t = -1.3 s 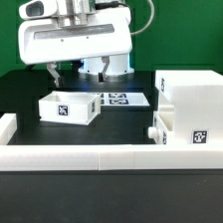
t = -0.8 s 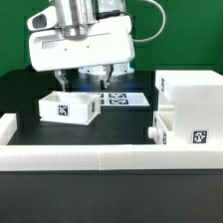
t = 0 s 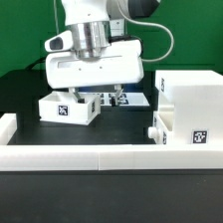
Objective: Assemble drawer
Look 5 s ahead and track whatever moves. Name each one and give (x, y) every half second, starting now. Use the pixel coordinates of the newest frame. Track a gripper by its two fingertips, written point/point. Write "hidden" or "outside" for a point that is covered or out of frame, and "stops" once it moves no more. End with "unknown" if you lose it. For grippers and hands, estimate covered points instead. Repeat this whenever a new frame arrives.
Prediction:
white drawer with knob: (70, 108) (70, 108) (70, 108) (70, 108) (78, 105) (91, 99) (92, 98) (100, 97) (109, 97) (116, 99) (121, 102)
gripper: (82, 107)/(111, 106) (82, 112)/(111, 111) (84, 112)/(113, 111) (89, 111)/(106, 110) (97, 110)/(100, 110) (114, 99)/(116, 99) (115, 95)/(117, 94) (115, 93)/(117, 92) (114, 92)/(115, 92) (113, 93)/(114, 92) (111, 98)/(111, 97)

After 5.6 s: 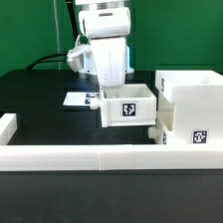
white drawer with knob: (127, 105) (130, 107) (133, 107) (137, 109) (140, 110) (142, 111) (146, 111) (152, 110) (154, 110) stops
gripper: (110, 103)/(110, 102) (112, 104)/(112, 104) (115, 105)/(114, 104) (119, 105)/(119, 105) (123, 106)/(123, 105) (125, 107)/(125, 106) (130, 106)/(129, 106) (133, 106)/(133, 106) (134, 106)/(134, 105) (137, 109)/(134, 99) (126, 84)/(124, 75)

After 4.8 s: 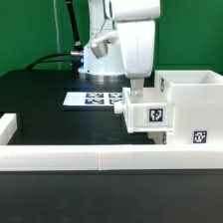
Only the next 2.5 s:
white drawer with knob: (154, 110) (154, 110) (154, 110) (154, 110) (157, 110) (162, 109)
gripper: (136, 96)/(133, 86) (104, 83)/(104, 73) (90, 105)/(90, 93) (107, 115)/(107, 101) (113, 119)/(112, 105) (135, 122)/(130, 107)

